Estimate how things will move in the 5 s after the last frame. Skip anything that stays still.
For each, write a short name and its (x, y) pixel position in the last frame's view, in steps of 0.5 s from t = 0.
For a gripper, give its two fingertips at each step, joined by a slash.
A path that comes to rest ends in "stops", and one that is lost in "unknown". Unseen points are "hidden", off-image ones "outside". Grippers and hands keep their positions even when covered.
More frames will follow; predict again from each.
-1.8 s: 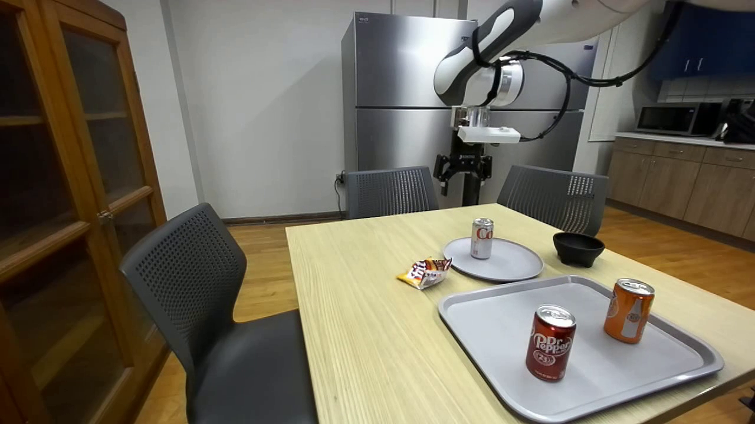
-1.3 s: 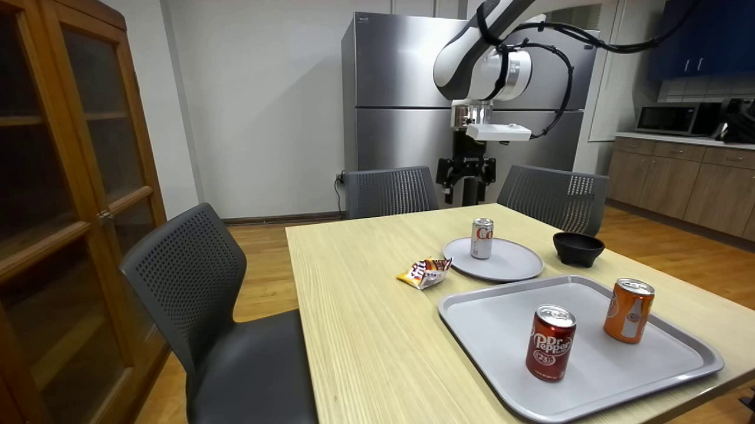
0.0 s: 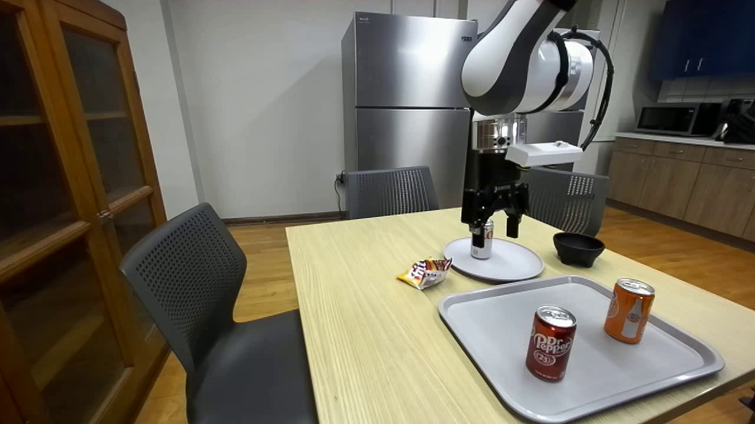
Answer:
red Dr Pepper can: (551, 344) (551, 344) (551, 344) (551, 344) (551, 344) (551, 344) (551, 344) (551, 344) (551, 345) (551, 341) (549, 323)
gripper: (510, 237)/(481, 247) (510, 238)/(481, 248) (511, 252)/(483, 266) (519, 276)/(491, 292) (528, 293)/(499, 311) (541, 305)/(511, 327) (554, 317)/(523, 340) (565, 323)/(533, 346) (564, 330)/(541, 346) (567, 328)/(545, 344) (563, 316)/(538, 329)

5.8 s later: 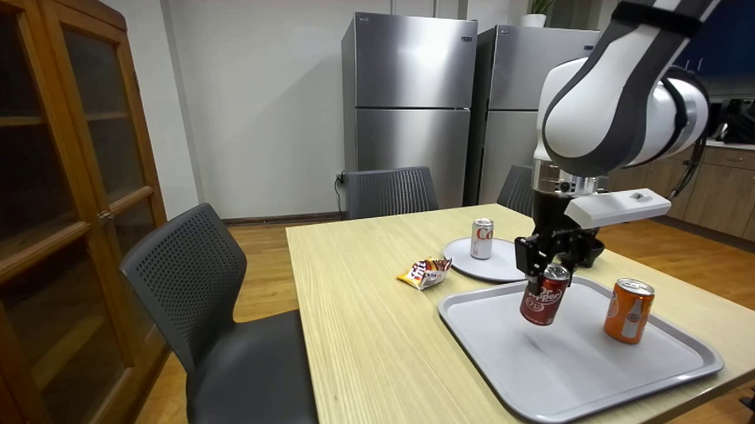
red Dr Pepper can: (545, 294) (531, 277) (513, 269) (500, 263) (494, 255) (489, 250) (485, 252) stops
gripper: (561, 285)/(536, 293) (547, 269)/(524, 276) (528, 261)/(507, 267) (514, 256)/(494, 261) (508, 248)/(488, 253) (503, 244)/(483, 248) (499, 246)/(480, 250) (497, 247)/(479, 251) (499, 242)/(475, 247) (499, 232)/(472, 237) (512, 219)/(484, 224)

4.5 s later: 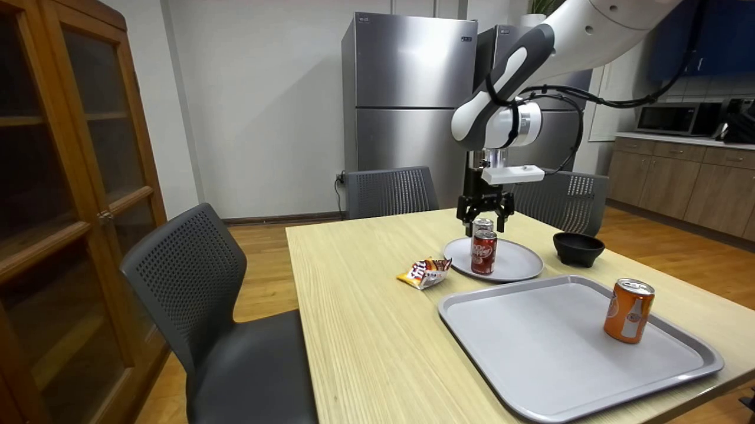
gripper: (499, 232)/(471, 237) (510, 220)/(482, 225) (529, 225)/(501, 230) (545, 236)/(516, 243) (578, 253)/(546, 260) (612, 268)/(577, 275) (644, 283)/(604, 289) (662, 291)/(618, 296) stops

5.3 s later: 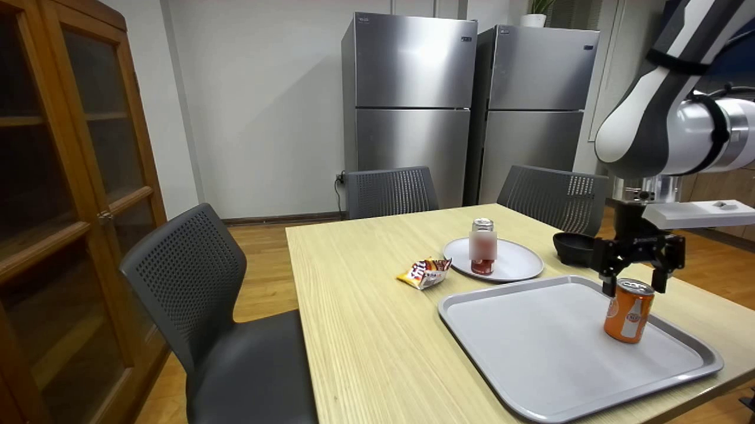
orange soda can: (629, 311) (629, 311) (625, 309) (617, 295) (599, 272) (577, 255) (554, 249) (538, 245) (528, 244) (521, 246) (516, 249)
gripper: (656, 290)/(613, 296) (654, 295)/(611, 301) (644, 299)/(616, 303) (636, 286)/(608, 290) (615, 263)/(590, 267) (593, 247)/(569, 250) (571, 241)/(548, 243) (551, 239)/(531, 241) (541, 237)/(521, 239) (533, 239)/(514, 241) (528, 242)/(509, 243)

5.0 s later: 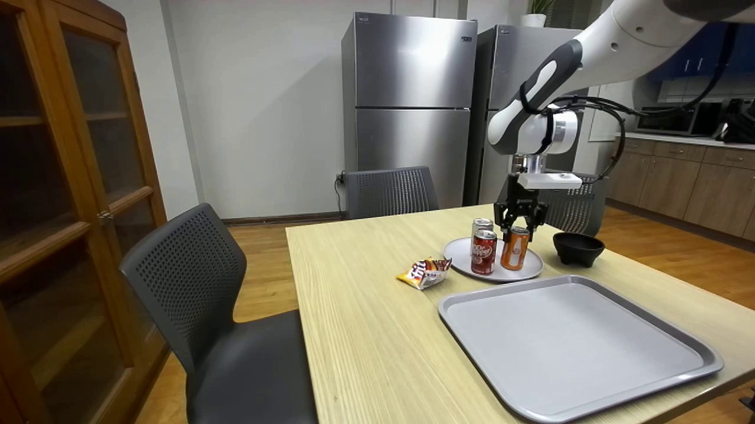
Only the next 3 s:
gripper: (528, 242)/(509, 243) (530, 228)/(501, 230) (528, 207)/(500, 209) (533, 192)/(504, 194) (540, 191)/(510, 193) (548, 189)/(518, 192) (553, 185)/(522, 189)

